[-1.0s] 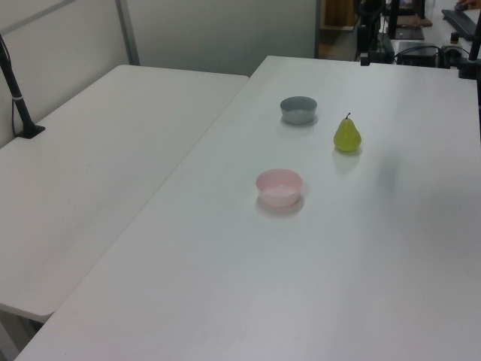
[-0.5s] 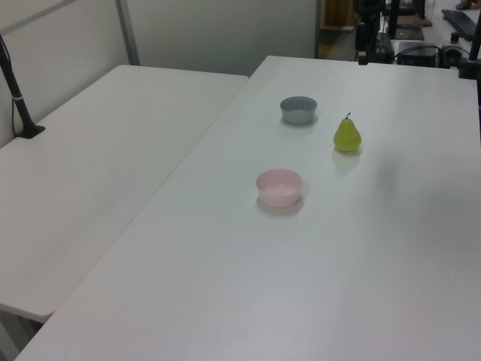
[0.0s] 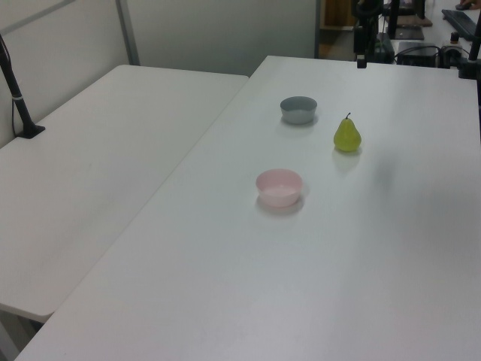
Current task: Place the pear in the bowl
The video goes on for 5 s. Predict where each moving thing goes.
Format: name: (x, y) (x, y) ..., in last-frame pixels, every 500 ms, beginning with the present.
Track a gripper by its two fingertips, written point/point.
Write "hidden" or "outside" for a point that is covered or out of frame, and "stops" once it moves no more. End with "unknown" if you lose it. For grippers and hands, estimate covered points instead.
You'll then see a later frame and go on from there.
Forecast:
green pear: (347, 137) (347, 137) (347, 137) (347, 137) (347, 137) (347, 137) (347, 137) (344, 122) (341, 99) (311, 117) (285, 147)
gripper: (370, 56)/(362, 68) (367, 58)/(359, 70) (367, 58)/(359, 70) (362, 68)/(355, 80) (352, 100)/(347, 115) (346, 123)/(343, 140) (346, 133)/(345, 146) (343, 116)/(341, 129) (342, 93)/(340, 105) (317, 108)/(312, 120) (284, 142)/(276, 156)

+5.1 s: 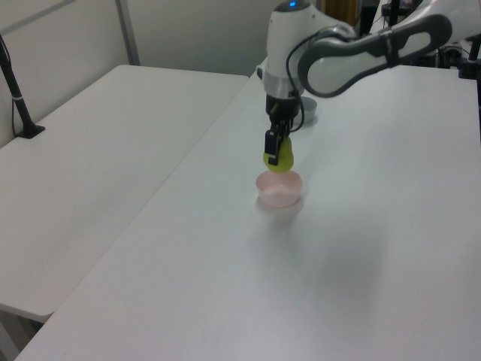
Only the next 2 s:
green pear: (279, 155) (274, 172) (271, 181) stops
gripper: (282, 149)/(273, 164) (277, 165)/(268, 180) (279, 167)/(267, 187) (282, 139)/(268, 157) (327, 81)/(316, 95)

